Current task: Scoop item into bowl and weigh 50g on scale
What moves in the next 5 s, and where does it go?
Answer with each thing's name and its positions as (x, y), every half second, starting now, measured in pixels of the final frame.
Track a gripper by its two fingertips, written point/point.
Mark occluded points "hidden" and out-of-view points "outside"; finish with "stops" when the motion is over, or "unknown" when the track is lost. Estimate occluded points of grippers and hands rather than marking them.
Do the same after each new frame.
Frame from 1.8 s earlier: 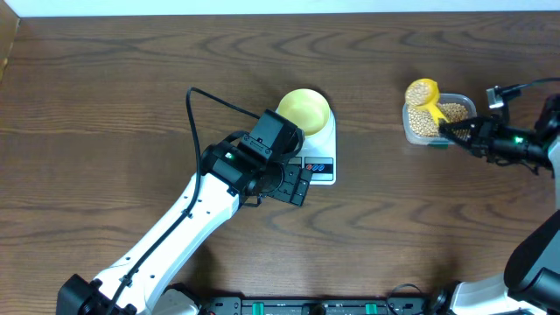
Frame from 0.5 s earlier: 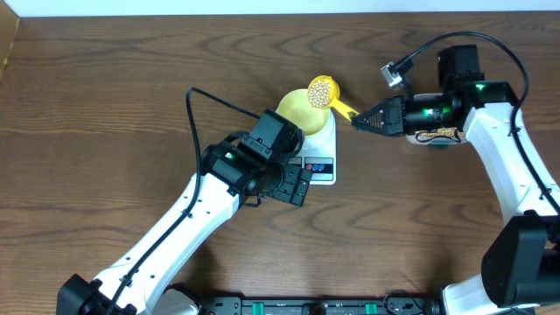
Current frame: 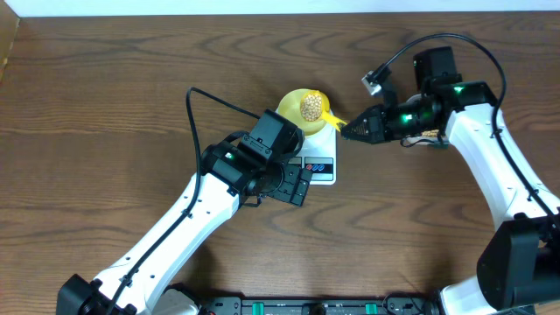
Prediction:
yellow scoop: (318, 108) (316, 108) (315, 108) (314, 108) (312, 108) (310, 109) (309, 105) (311, 96) (307, 97) (326, 93) (366, 87)
robot's right gripper: (343, 132)/(343, 132) (340, 131)/(340, 131) (336, 132)/(336, 132) (333, 132)/(333, 132) (335, 130)/(335, 130) (335, 130)/(335, 130) (335, 129)/(335, 129) (337, 119)/(337, 119) (333, 123)/(333, 123) (335, 118)/(335, 118) (376, 103)/(376, 103)

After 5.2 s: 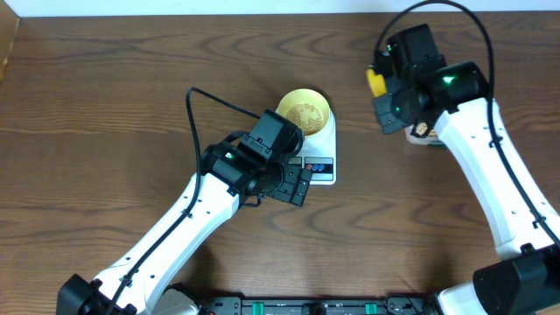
yellow scoop: (379, 85) hidden hidden hidden hidden hidden hidden hidden hidden hidden (432, 121)
robot's right gripper: (395, 112)/(395, 112) (449, 121)/(449, 121) (455, 135)/(455, 135) (451, 132)/(451, 132) (443, 141)/(443, 141) (431, 141)/(431, 141) (429, 140)/(429, 140) (427, 145)/(427, 145) (424, 145)/(424, 145) (434, 143)/(434, 143) (425, 147)/(425, 147)

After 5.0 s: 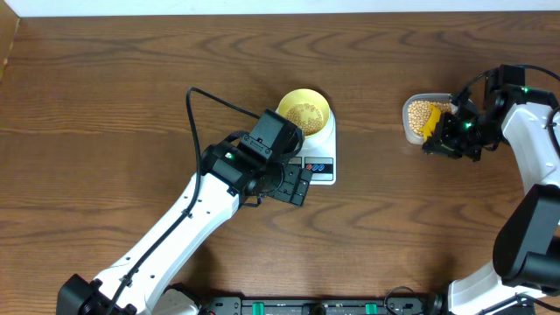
yellow scoop: (432, 121) (432, 122) (431, 122) (431, 118) (431, 116) (432, 115) (437, 112) (442, 108) (432, 101) (408, 86) (364, 80)
robot's right gripper: (425, 147)/(425, 147) (425, 151)/(425, 151) (425, 151)/(425, 151) (430, 145)/(430, 145) (435, 145)/(435, 145) (440, 144)/(440, 144) (439, 141)/(439, 141) (447, 137)/(447, 137) (439, 137)/(439, 137) (425, 114)/(425, 114) (380, 111)/(380, 111)

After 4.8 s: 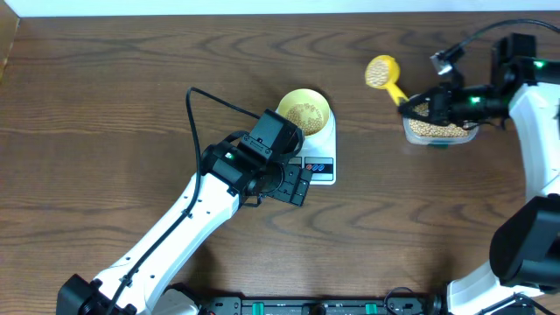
yellow scoop: (385, 76) (333, 86) (323, 95) (322, 103) (320, 105) (318, 103) (315, 102) stops
robot's right gripper: (399, 110)/(399, 110) (356, 117)/(356, 117) (339, 129)/(339, 129) (346, 133)/(346, 133) (342, 135)/(342, 135) (339, 133)/(339, 133) (340, 129)/(340, 129) (336, 131)/(336, 131) (338, 130)/(338, 130) stops

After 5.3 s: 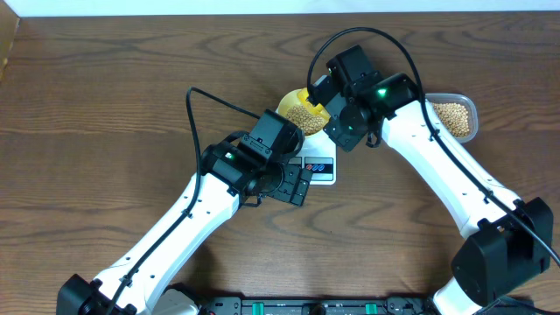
yellow scoop: (311, 101) (325, 92) (339, 82) (353, 73) (413, 75) hidden hidden hidden hidden hidden hidden
robot's right gripper: (339, 128)/(339, 128) (342, 126)/(342, 126) (337, 121)/(337, 121) (378, 107)/(378, 107) (426, 111)/(426, 111) (448, 132)/(448, 132) (452, 149)/(452, 149) (444, 146)/(444, 146) (445, 138)/(445, 138) stops

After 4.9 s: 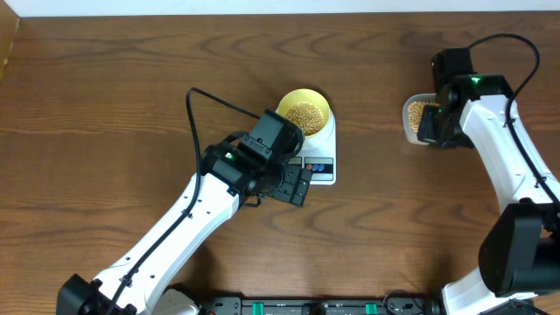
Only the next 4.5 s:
robot's right gripper: (442, 139)/(442, 139) (438, 143)/(438, 143) (429, 150)/(429, 150) (425, 151)/(425, 151) (421, 152)/(421, 152) (424, 147)/(424, 147) (431, 146)/(431, 146) (441, 149)/(441, 149) (439, 149)/(439, 149) (448, 150)/(448, 150)

